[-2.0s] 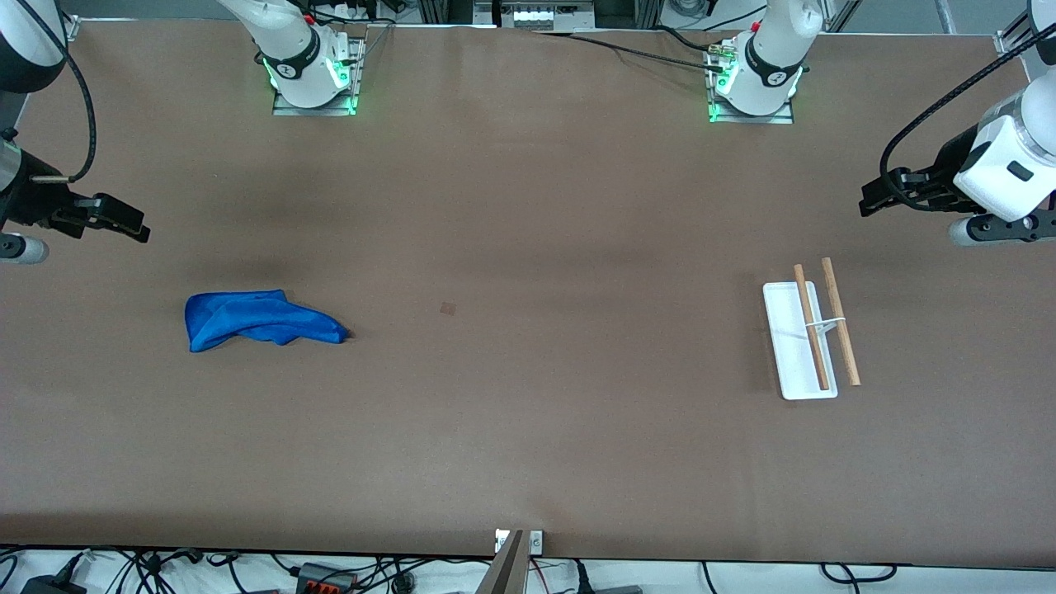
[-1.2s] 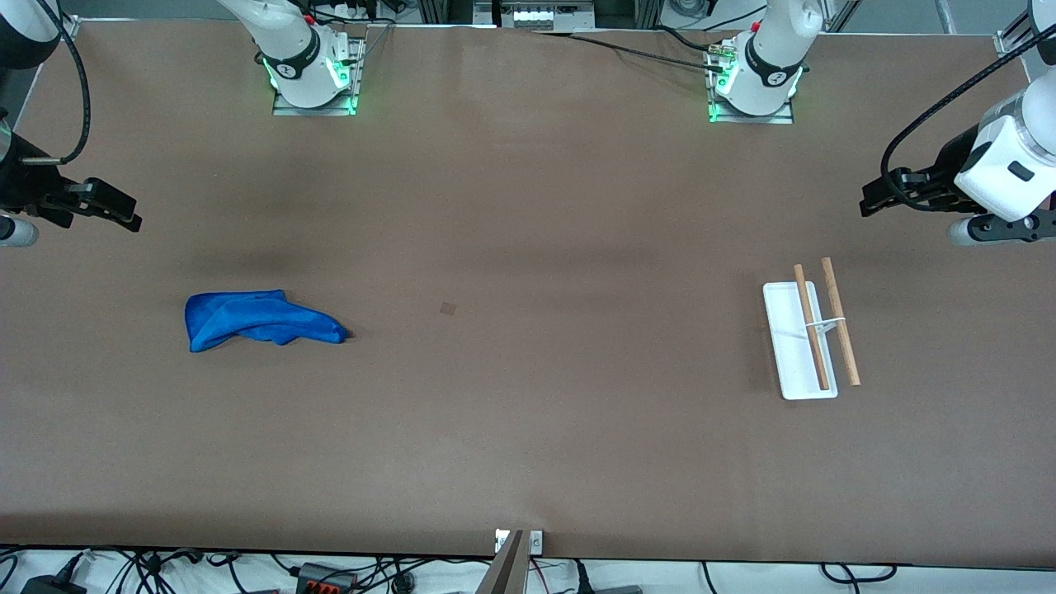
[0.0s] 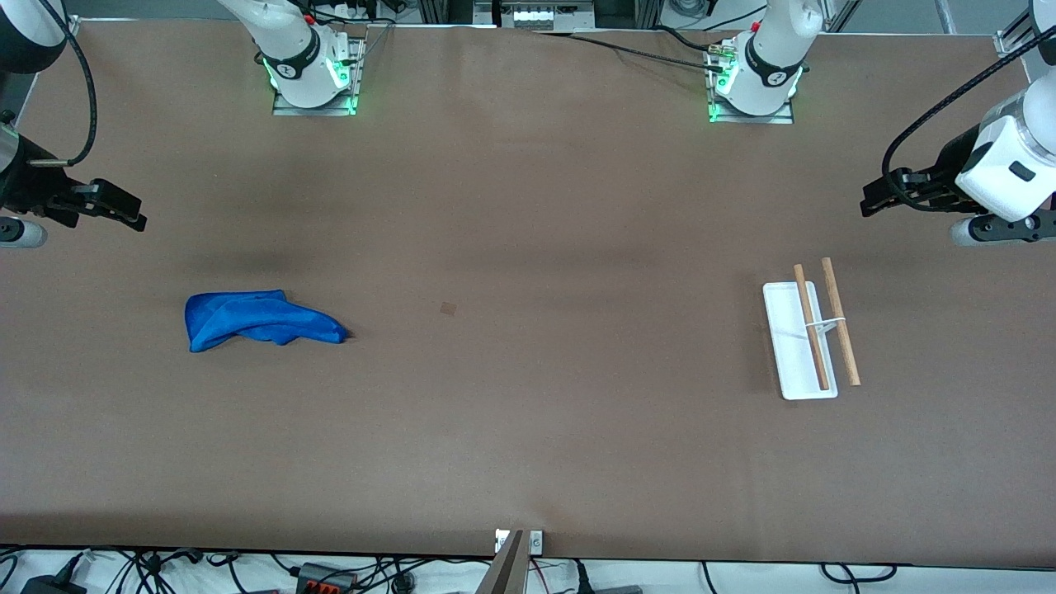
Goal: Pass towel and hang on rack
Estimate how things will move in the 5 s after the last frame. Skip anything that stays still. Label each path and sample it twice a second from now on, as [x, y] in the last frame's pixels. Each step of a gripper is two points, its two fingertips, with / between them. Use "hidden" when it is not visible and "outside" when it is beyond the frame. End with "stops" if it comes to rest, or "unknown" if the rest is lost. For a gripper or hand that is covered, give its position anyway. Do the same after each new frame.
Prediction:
robot's right gripper: [78, 222]/[140, 225] [78, 222]/[140, 225] [78, 222]/[140, 225] [96, 234]/[155, 239] [149, 270]/[197, 276] [173, 280]/[215, 288] [170, 291]/[209, 298] [182, 295]/[213, 306] [193, 299]/[207, 304] [200, 299]/[201, 299] [208, 309]/[208, 309]

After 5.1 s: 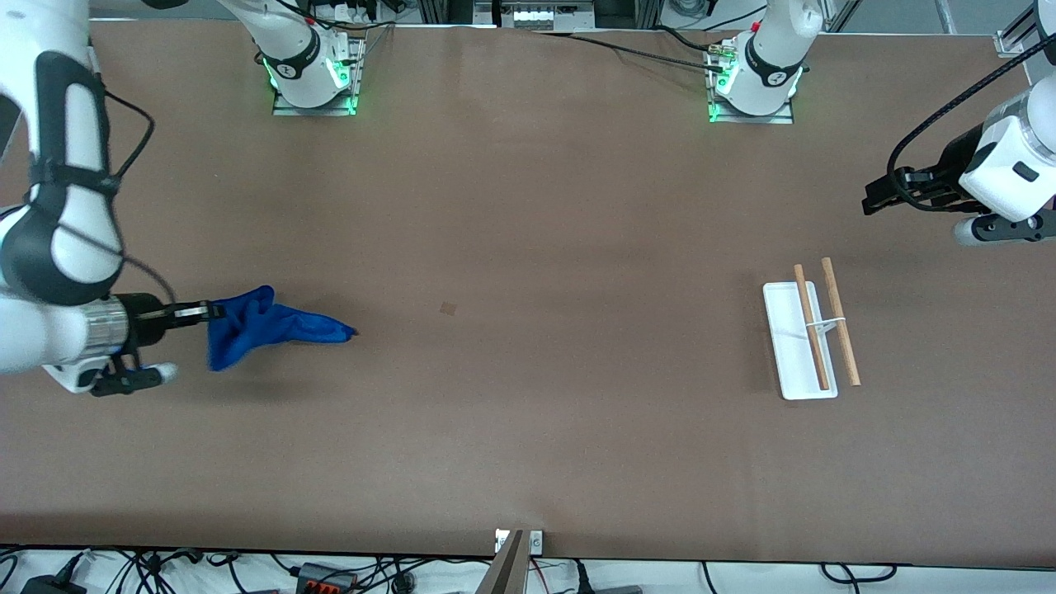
blue towel: [269, 327] [394, 340] [609, 298] [598, 303] [669, 268] [624, 284] [635, 280] [640, 279] stops
robot's left gripper: [867, 208]/[929, 203] [858, 200]/[920, 200] [812, 218]/[854, 245] [781, 252]/[801, 291] [733, 273]/[748, 320] [699, 296]/[702, 343] [657, 305]/[653, 351] [639, 304]/[633, 347] [617, 294]/[610, 335] [602, 276]/[594, 313] [597, 298]/[596, 302]
robot's right gripper: [220, 311]/[221, 311] [402, 306]/[403, 305] [575, 268]/[576, 268] [638, 244]/[638, 244] [664, 227]/[665, 226] stops

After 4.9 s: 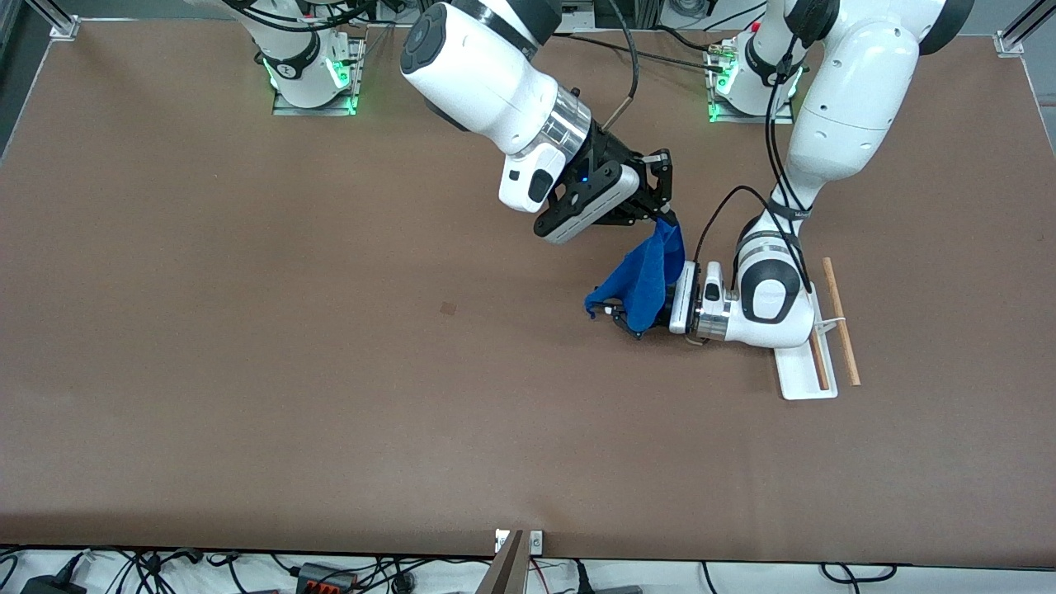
blue towel: [642, 280] [653, 290] [658, 307] [704, 308] [740, 290] [738, 306] [780, 335] [801, 341] [805, 332] stops
robot's left gripper: [595, 290]/[593, 304] [613, 312]/[613, 313] [653, 315]/[653, 316] [721, 297]/[721, 299] [762, 270]/[762, 272] [768, 263]/[769, 263] [809, 295]/[811, 295] [858, 303]/[859, 304] [850, 287]/[851, 288] [885, 285]/[886, 286] [888, 307]/[889, 308]
robot's right gripper: [671, 224]/[673, 223] [665, 228]/[678, 220] [600, 260]/[654, 231] [508, 310]/[566, 294] [321, 339]/[379, 336] [225, 345]/[283, 351] [95, 318]/[152, 327] [59, 276]/[121, 280] [71, 252]/[133, 257] [83, 234]/[144, 236] [79, 234]/[141, 236]

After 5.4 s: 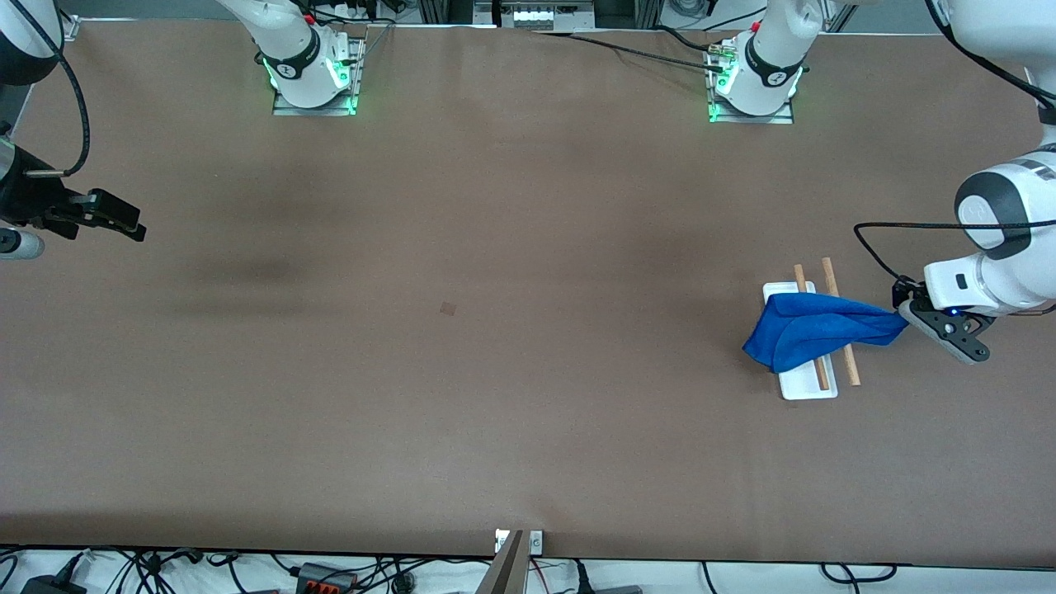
robot's left gripper: [893, 320]/[894, 321] [898, 331]/[900, 331] [898, 335]/[899, 336] [890, 334]/[897, 340] [893, 316]/[921, 346] [917, 308]/[952, 350] [934, 282]/[971, 325] [934, 266]/[973, 311] [927, 254]/[969, 294] [922, 248]/[980, 281] [908, 226]/[971, 243]

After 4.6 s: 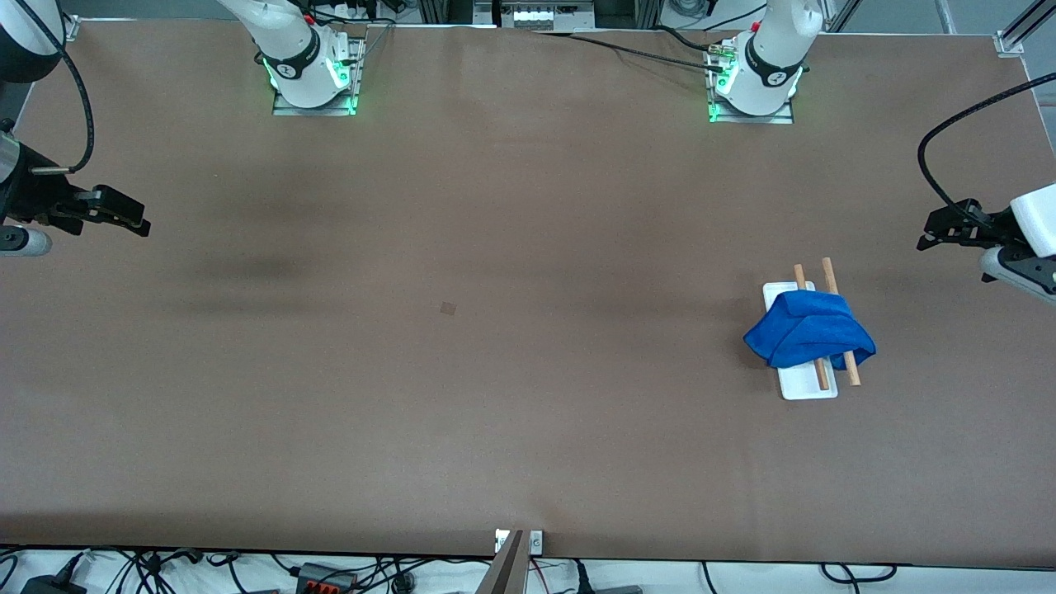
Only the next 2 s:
robot's left gripper: [921, 246]/[981, 275] [906, 219]/[971, 233] [904, 216]/[967, 228] [882, 212]/[940, 215] [875, 211]/[934, 210]

